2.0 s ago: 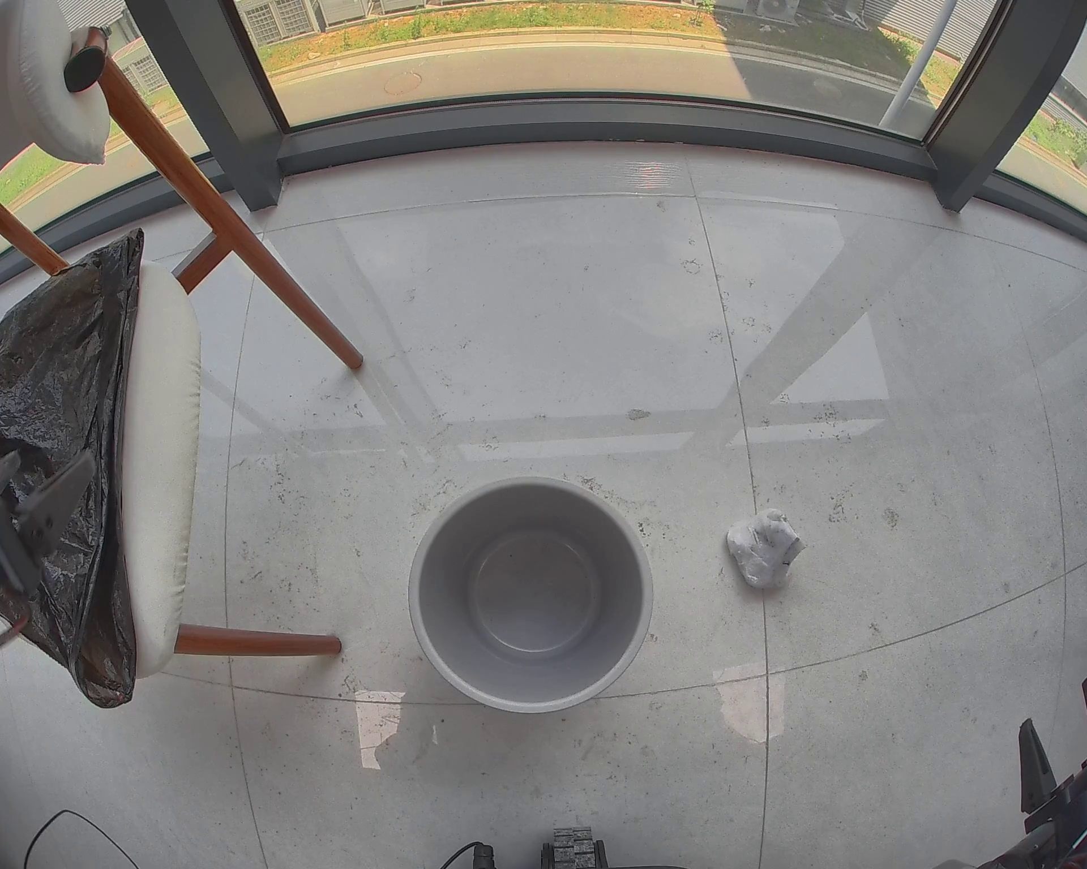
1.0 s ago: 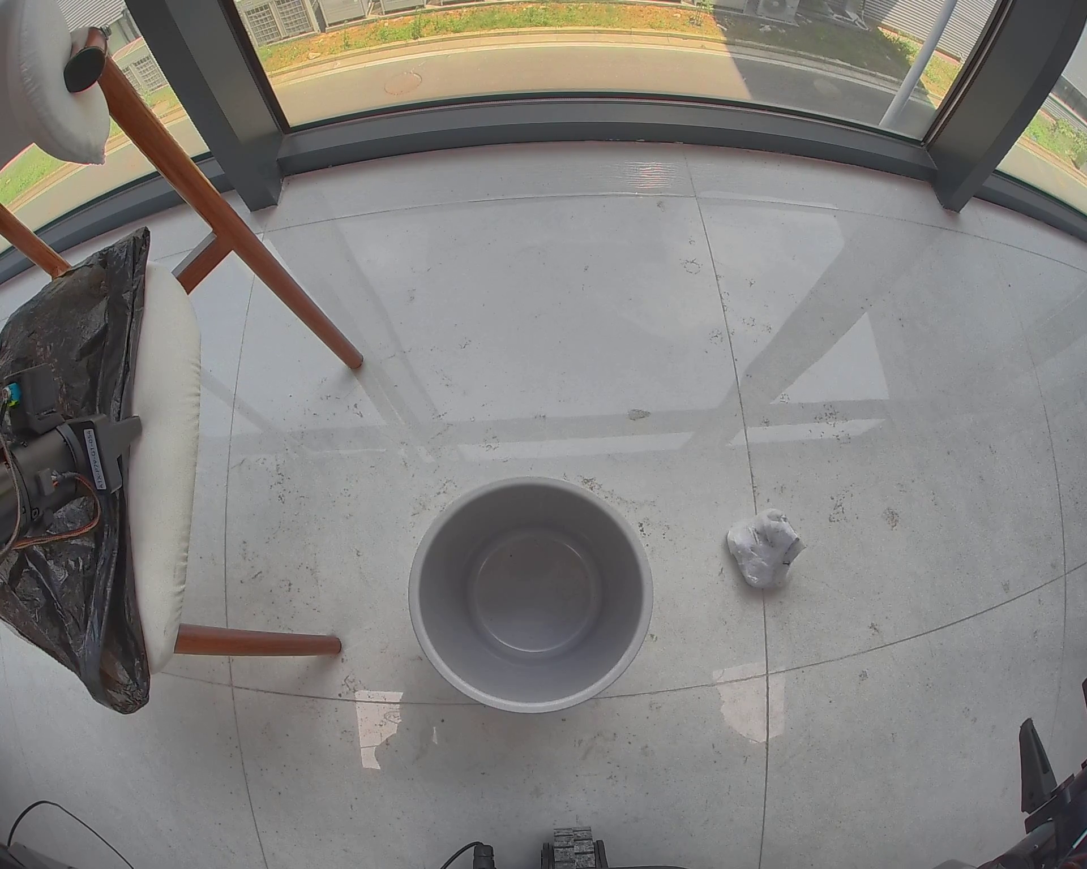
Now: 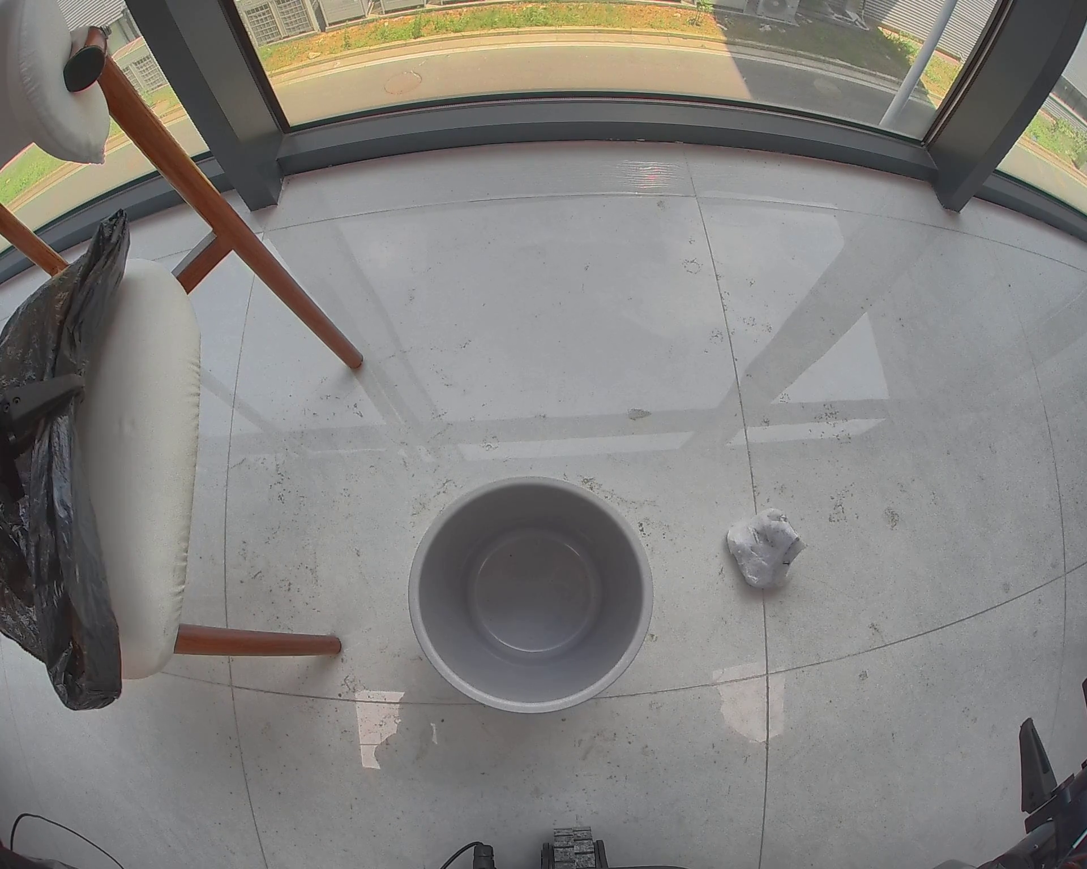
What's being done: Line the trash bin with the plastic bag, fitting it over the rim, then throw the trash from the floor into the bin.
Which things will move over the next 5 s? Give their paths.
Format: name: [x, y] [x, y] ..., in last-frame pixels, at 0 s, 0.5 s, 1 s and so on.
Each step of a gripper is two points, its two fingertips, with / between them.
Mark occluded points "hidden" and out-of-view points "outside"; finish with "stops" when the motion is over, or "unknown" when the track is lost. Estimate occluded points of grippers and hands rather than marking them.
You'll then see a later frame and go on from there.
black plastic bag: [43, 458] [88, 475] [134, 419] [232, 380] [399, 455] [519, 554] [528, 558] [473, 499] [464, 497] [484, 533] [494, 558]
robot's left gripper: [80, 389]/[80, 382] [106, 477]/[99, 471] [99, 604]/[87, 608] [254, 445]/[248, 448] [487, 446]/[482, 437] [574, 719]/[571, 722] [482, 609]/[479, 611] [406, 466]/[402, 464] [334, 487]/[328, 485] [440, 580]/[438, 582] [535, 634]/[540, 640]
robot's right gripper: [1027, 721]/[1084, 685] [1027, 721]/[1084, 685] [1027, 721]/[1084, 685] [1027, 721]/[1084, 685] [1027, 721]/[1084, 685] [1028, 721]/[1084, 685] [1027, 721]/[1084, 685] [1028, 721]/[1084, 685] [1028, 721]/[1084, 685] [1028, 721]/[1084, 685] [1043, 706]/outside

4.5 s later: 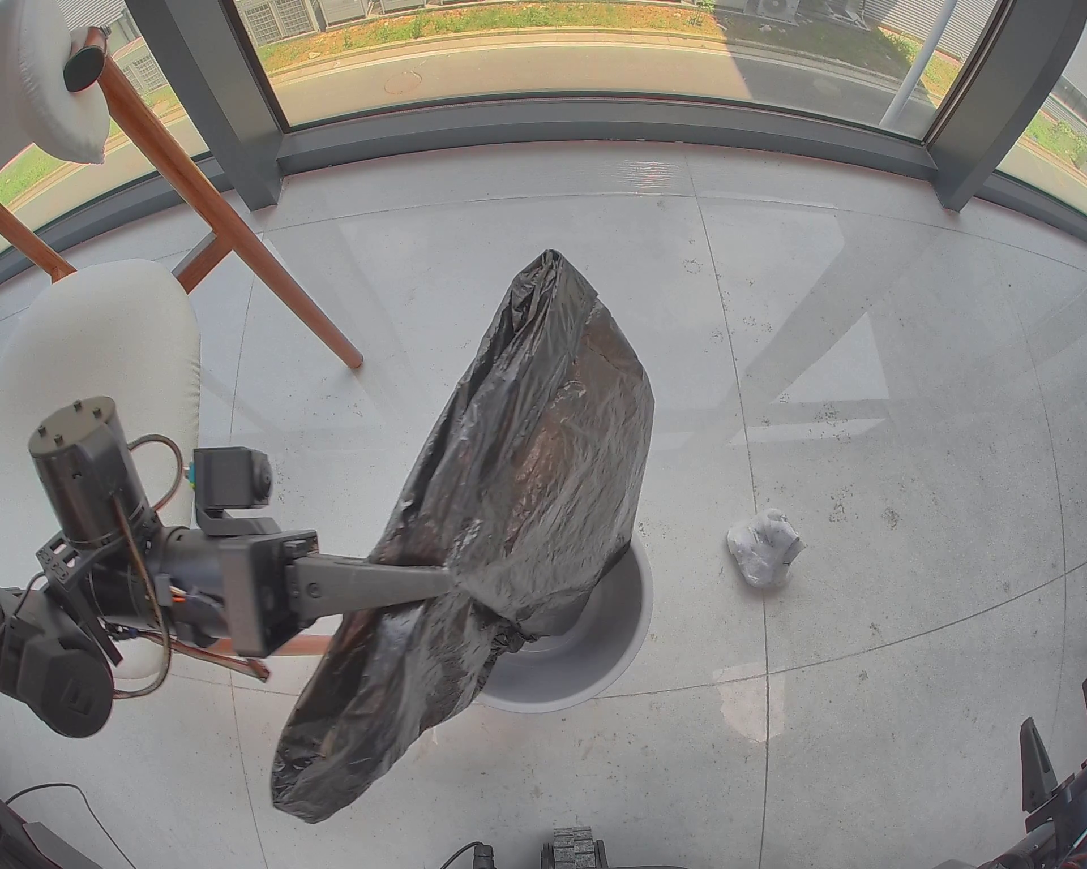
black plastic bag: [484, 533] [494, 558] [503, 583] [513, 608] [511, 608] [508, 606] [505, 602] [502, 599] [497, 589] [496, 573] [508, 557]
robot's left gripper: [440, 580]/[438, 582] [535, 634]/[540, 640] [538, 652]/[544, 658] [548, 634]/[555, 640] [550, 624]/[556, 630] [539, 627]/[545, 633] [528, 610]/[535, 615] [533, 603]/[540, 608] [516, 592]/[522, 597] [466, 539]/[555, 591] [438, 488]/[525, 521]
robot's right gripper: [1028, 721]/[1084, 685] [1043, 706]/outside [1044, 579]/[1069, 572] [791, 461]/[855, 509] [619, 488]/[704, 538] [624, 487]/[708, 536] [621, 494]/[705, 542] [582, 499]/[647, 533] [592, 546]/[596, 548] [573, 548]/[578, 549] [582, 592]/[587, 593]

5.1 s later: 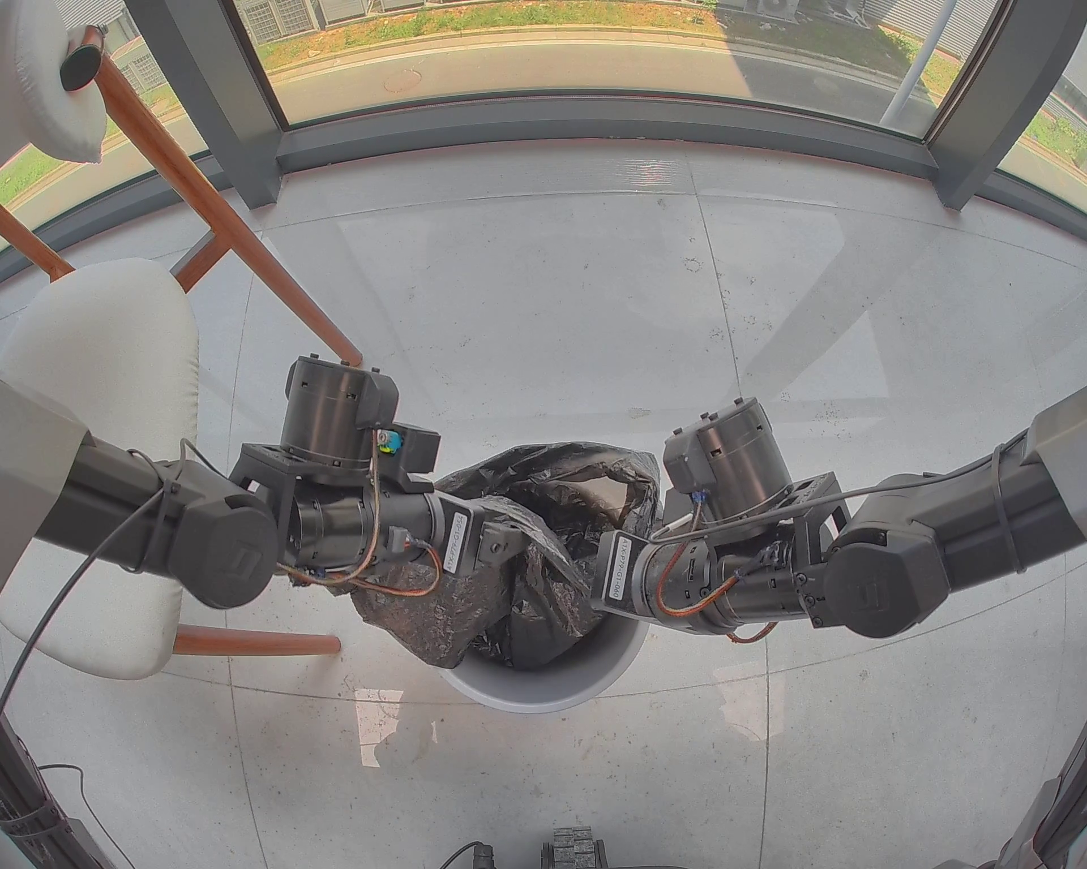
black plastic bag: [511, 553] [508, 557] [504, 560] [501, 563] [529, 577] [542, 582] [546, 587] [542, 586] [535, 568] [534, 550] [535, 538]
gray round trash bin: [532, 594] [532, 594] [532, 594] [532, 594] [558, 572] [565, 552] [552, 548] [535, 548] [530, 547] stops
robot's left gripper: [438, 501]/[527, 533] [465, 562]/[558, 611] [426, 452]/[516, 492] [449, 460]/[519, 514] [476, 486]/[484, 493] [466, 488]/[473, 492] [454, 509]/[462, 514] [418, 500]/[489, 537] [391, 479]/[459, 521] [388, 472]/[456, 514] [420, 498]/[423, 500]
robot's right gripper: [585, 595]/[589, 596] [593, 592]/[597, 593] [594, 619]/[599, 620] [597, 629]/[601, 630] [612, 633]/[617, 633] [680, 622]/[684, 621] [693, 612]/[696, 611] [683, 605]/[687, 604] [658, 551]/[661, 550] [628, 498]/[632, 498] [646, 472]/[649, 472]

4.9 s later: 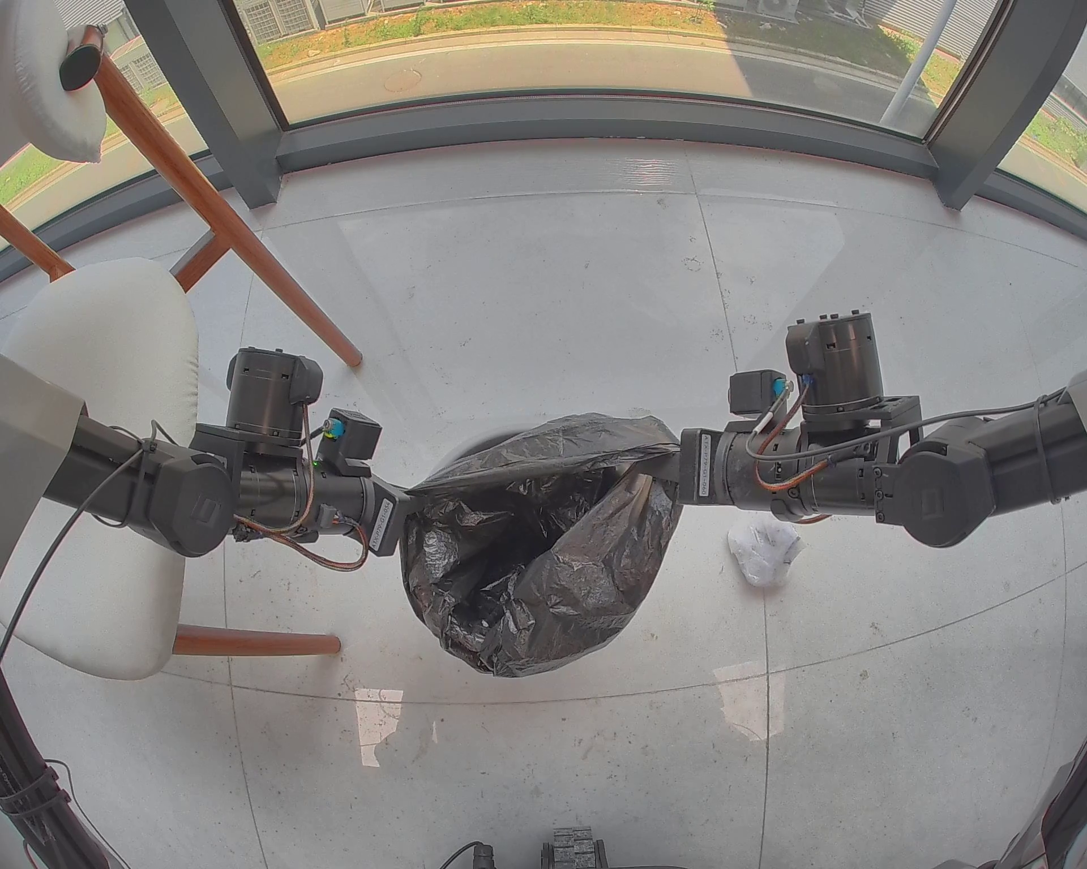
black plastic bag: [535, 540] [534, 532] [533, 525] [532, 518] [532, 518] [532, 519] [532, 519] [531, 523] [530, 526] stops
robot's left gripper: [420, 500]/[423, 502] [430, 459]/[433, 460] [440, 428]/[443, 429] [436, 434]/[439, 435] [428, 443]/[432, 444] [418, 424]/[421, 425] [424, 425]/[427, 426] [430, 426]/[433, 427] [432, 445]/[435, 446] [435, 463]/[438, 463] [438, 456]/[441, 457]
robot's right gripper: [641, 472]/[644, 472] [679, 446]/[682, 446] [677, 430]/[680, 430] [640, 469]/[700, 464] [653, 564]/[712, 545] [628, 483]/[690, 469] [615, 450]/[676, 441] [633, 426]/[690, 428] [629, 442]/[686, 443] [619, 453]/[676, 452] [632, 459]/[688, 459]

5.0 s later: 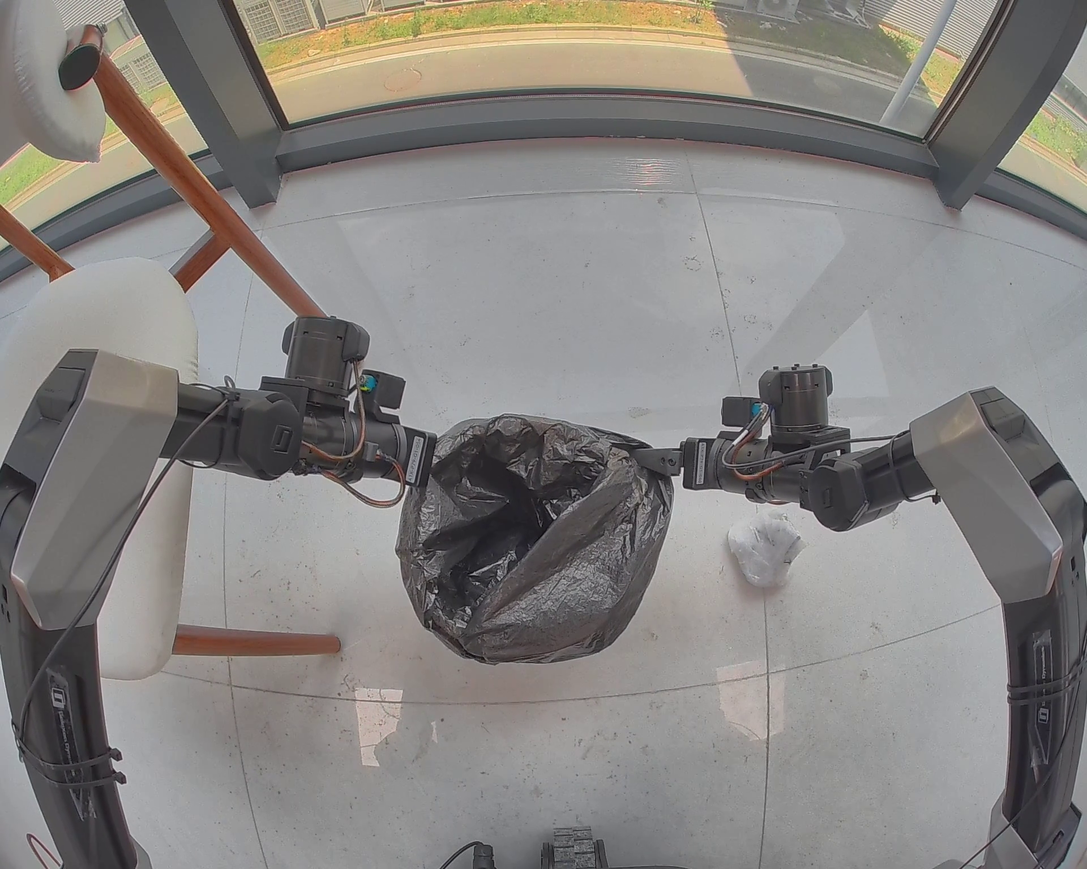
black plastic bag: [532, 535] [530, 507] [529, 515] stops
crumpled white paper: [764, 550] [764, 550] [764, 550] [764, 550] [764, 550] [764, 550] [764, 529] [741, 476] [639, 439] [539, 476] [515, 507]
robot's left gripper: [438, 456]/[441, 457] [414, 408]/[417, 409] [390, 422]/[432, 429] [370, 393]/[445, 404] [393, 331]/[483, 345] [371, 307]/[466, 320] [358, 295]/[455, 307] [354, 289]/[451, 300] [347, 284]/[443, 294] [339, 278]/[435, 286] [285, 261]/[377, 261]
robot's right gripper: [632, 459]/[688, 459] [649, 442]/[702, 453] [635, 445]/[686, 465] [712, 433]/[760, 456] [809, 531]/[857, 520] [776, 543]/[824, 527] [775, 543]/[779, 541] [767, 453]/[771, 452] [647, 426]/[651, 425] [552, 439]/[603, 427] [718, 381]/[781, 381]

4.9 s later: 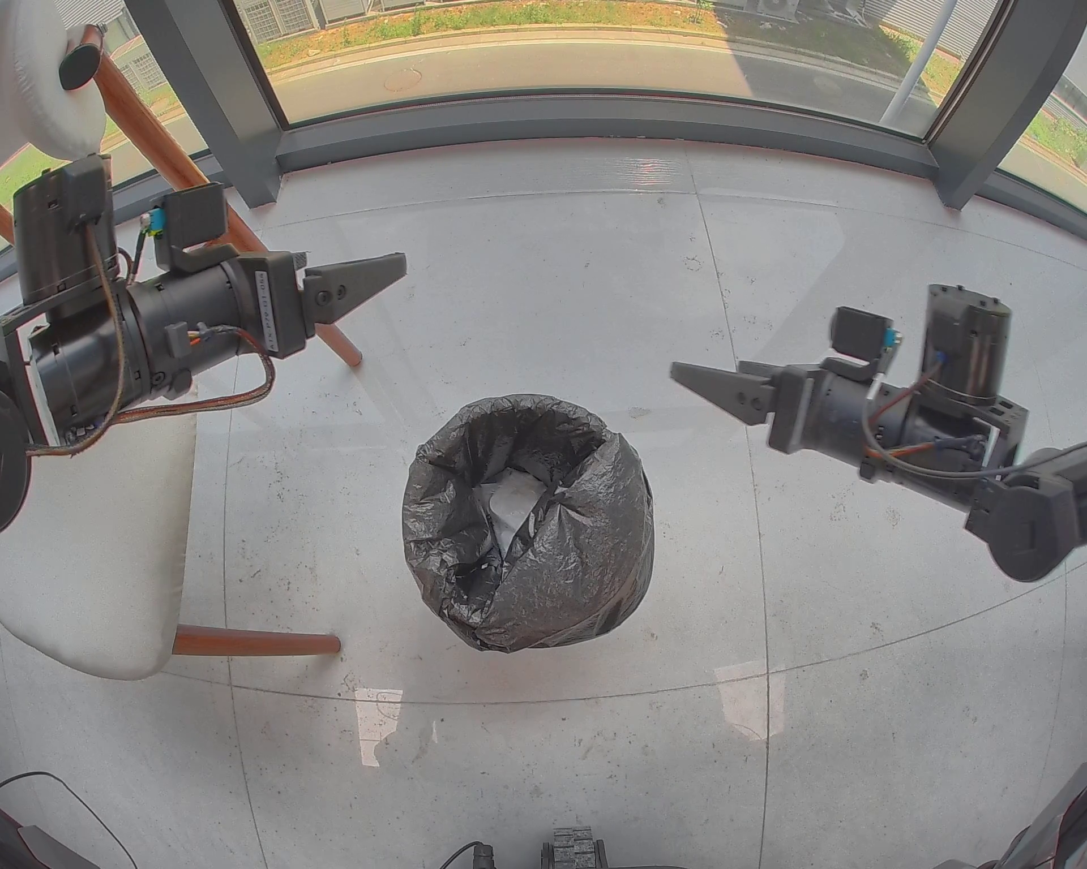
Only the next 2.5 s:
robot's left gripper: [308, 262]/[402, 264] [128, 358]/[205, 350] [62, 620]/[131, 667] [42, 725]/[113, 754] [67, 734]/[152, 791] [29, 724]/[103, 750]
robot's right gripper: [667, 376]/[734, 375] [913, 465]/[959, 459] [992, 665]/[1041, 623] [1049, 695]/outside [1027, 721]/[1084, 685] [1029, 720]/[1086, 685]

